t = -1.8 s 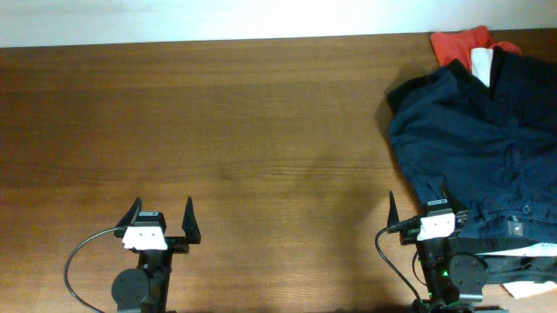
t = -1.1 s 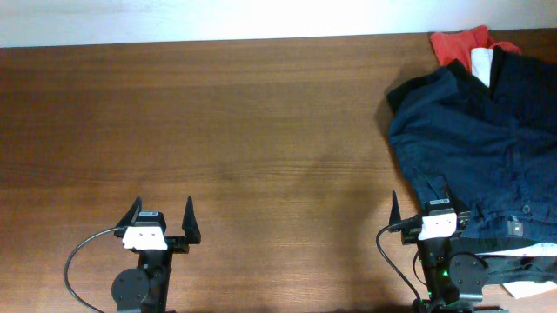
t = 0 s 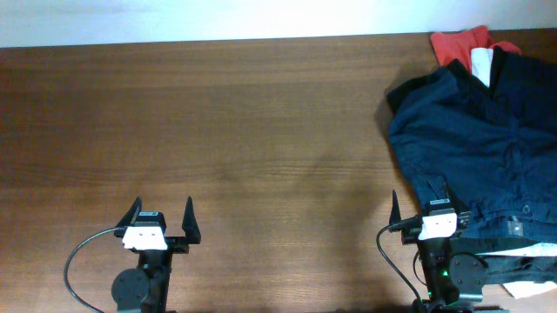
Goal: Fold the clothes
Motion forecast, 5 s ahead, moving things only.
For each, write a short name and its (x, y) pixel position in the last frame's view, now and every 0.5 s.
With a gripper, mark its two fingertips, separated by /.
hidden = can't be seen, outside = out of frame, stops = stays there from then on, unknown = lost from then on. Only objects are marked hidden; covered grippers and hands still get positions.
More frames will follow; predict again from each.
navy blue shorts: (489, 155) (489, 155) (489, 155) (489, 155) (489, 155) (489, 155) (488, 153) (437, 136) (400, 131) (380, 132) (367, 136)
robot's left gripper: (141, 199)/(188, 199) (141, 199)/(188, 199) (142, 199)/(189, 199) (137, 184)/(184, 183) (139, 154)/(187, 154) (140, 154)/(187, 154) (140, 154)/(187, 154) (140, 154)/(187, 154) (146, 153)/(193, 155) (151, 158)/(196, 160) (151, 160)/(197, 162)
robot's right gripper: (395, 192)/(443, 185) (395, 192)/(443, 185) (394, 190)/(439, 188) (399, 154)/(444, 155) (401, 113)/(441, 116) (393, 103)/(420, 110) (402, 103)/(402, 103) (343, 53)/(343, 53) (304, 107)/(345, 99) (323, 190)/(361, 178) (315, 206)/(334, 199)

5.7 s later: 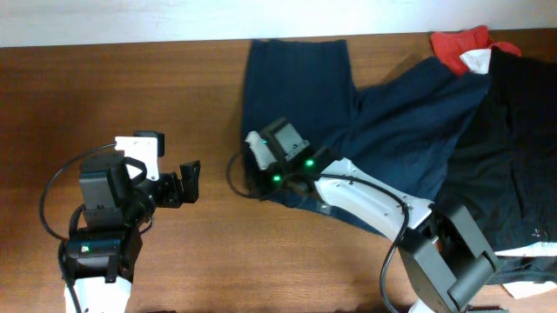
navy blue shorts: (351, 140) (346, 143) (346, 143) (325, 143) (238, 149) (238, 149) (238, 149) (238, 149) (239, 148) (242, 145) (246, 142)
robot's left gripper: (152, 163)/(197, 164) (162, 167)/(205, 167) (227, 200)/(261, 197) (230, 187)/(230, 187) (122, 161)/(158, 137) (164, 227)/(200, 199) (192, 275)/(219, 238) (182, 271)/(199, 233) (176, 267)/(185, 242) (181, 244)/(181, 244) (178, 223)/(178, 223)
robot's right gripper: (243, 187)/(251, 183) (309, 163)/(351, 154) (380, 159)/(427, 162) (383, 159)/(430, 164) (383, 159)/(430, 164) (355, 167)/(395, 182) (343, 187)/(372, 211) (344, 185)/(369, 210) (345, 185)/(369, 210) (349, 191)/(367, 209) (377, 178)/(377, 178)

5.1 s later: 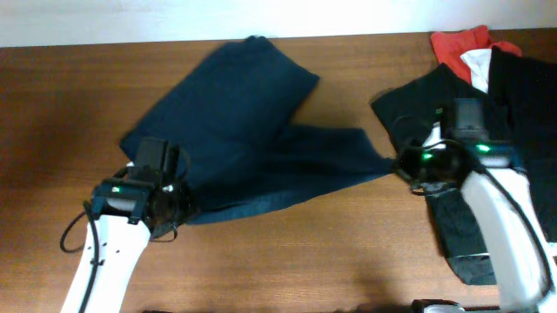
navy blue shorts: (246, 141) (299, 149) (299, 138) (285, 135) (277, 130) (275, 130) (280, 144) (284, 154) (284, 154) (284, 154) (300, 136)
robot's left gripper: (182, 213)/(182, 213) (219, 222)/(219, 222) (191, 181)/(191, 181) (186, 168)/(186, 168) (169, 169)/(190, 143) (165, 176)/(191, 147) (157, 196)/(185, 166) (160, 172)/(192, 148) (162, 165)/(193, 142) stops
robot's right gripper: (396, 169)/(396, 169) (452, 127)/(452, 127) (376, 60)/(376, 60) (331, 39)/(331, 39) (317, 80)/(352, 81) (329, 105)/(361, 107) (353, 167)/(372, 168) (353, 151)/(386, 157) (360, 115)/(383, 118) (364, 120)/(364, 120) (365, 63)/(365, 63)

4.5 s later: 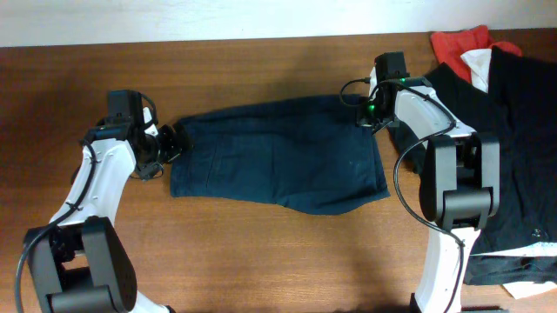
navy blue shorts: (284, 154) (300, 136) (300, 133) (295, 138) (296, 139) (305, 142) (305, 142) (308, 142) (276, 156) (242, 163) (234, 169)
robot's left gripper: (162, 165)/(193, 142) (162, 165)/(193, 142) (162, 167)/(194, 145) (163, 172)/(195, 149) (163, 173)/(195, 151) (163, 176)/(195, 153) (173, 170)/(206, 152) (223, 168)/(232, 164) (187, 171)/(187, 171) (175, 154)/(175, 154) (163, 162)/(163, 162)
robot's right gripper: (364, 120)/(364, 120) (365, 63)/(365, 63) (347, 49)/(348, 49) (353, 91)/(381, 92) (368, 128)/(388, 129) (399, 166)/(405, 167) (394, 129)/(410, 134) (359, 136)/(374, 137) (320, 146)/(320, 146) (235, 192)/(235, 192) (247, 174)/(252, 172)

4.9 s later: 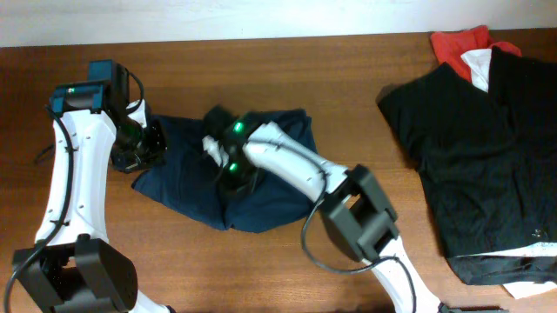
navy blue shorts: (233, 169) (239, 169) (268, 169) (272, 170) (272, 170) (272, 170) (282, 170) (289, 171) (288, 174) (287, 176) (314, 195)
robot's left gripper: (164, 162)/(164, 162) (170, 157)/(170, 157) (241, 144)/(241, 144) (268, 150)/(268, 150) (268, 150)/(268, 150) (268, 150)/(268, 150) (276, 149)/(276, 149) (306, 152)/(335, 153) (233, 93)/(261, 85) (232, 135)/(259, 126) (207, 195)/(238, 189)
robot's right gripper: (229, 193)/(233, 191) (319, 168)/(323, 167) (320, 188)/(324, 187) (320, 189)/(324, 188) (320, 189)/(324, 188) (321, 190)/(323, 189) (363, 170)/(366, 170) (379, 160)/(382, 160) (338, 148)/(342, 148) (304, 183)/(308, 183) (347, 197)/(353, 196)

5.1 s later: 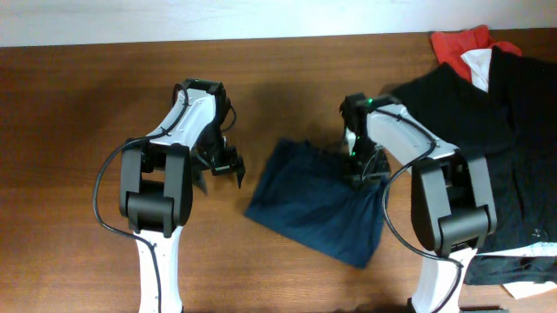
navy blue shorts: (320, 200) (324, 200) (321, 199) (238, 168) (169, 145) (143, 142) (137, 141) (117, 143) (93, 146) (74, 149) (74, 149)
robot's left gripper: (210, 192)/(241, 186) (248, 170)/(282, 165) (278, 197)/(283, 197) (187, 159)/(187, 159) (89, 143)/(90, 143) (87, 117)/(127, 103) (202, 114)/(238, 110) (163, 139)/(199, 132) (146, 140)/(183, 132) (174, 160)/(215, 157) (159, 173)/(204, 168)
robot's right gripper: (356, 188)/(362, 187) (365, 139)/(388, 138) (373, 151)/(398, 150) (378, 154)/(404, 152) (379, 154)/(404, 152) (378, 154)/(404, 151) (379, 154)/(404, 152) (379, 155)/(404, 152) (377, 153)/(407, 151) (413, 157)/(443, 164) (415, 171)/(445, 177)

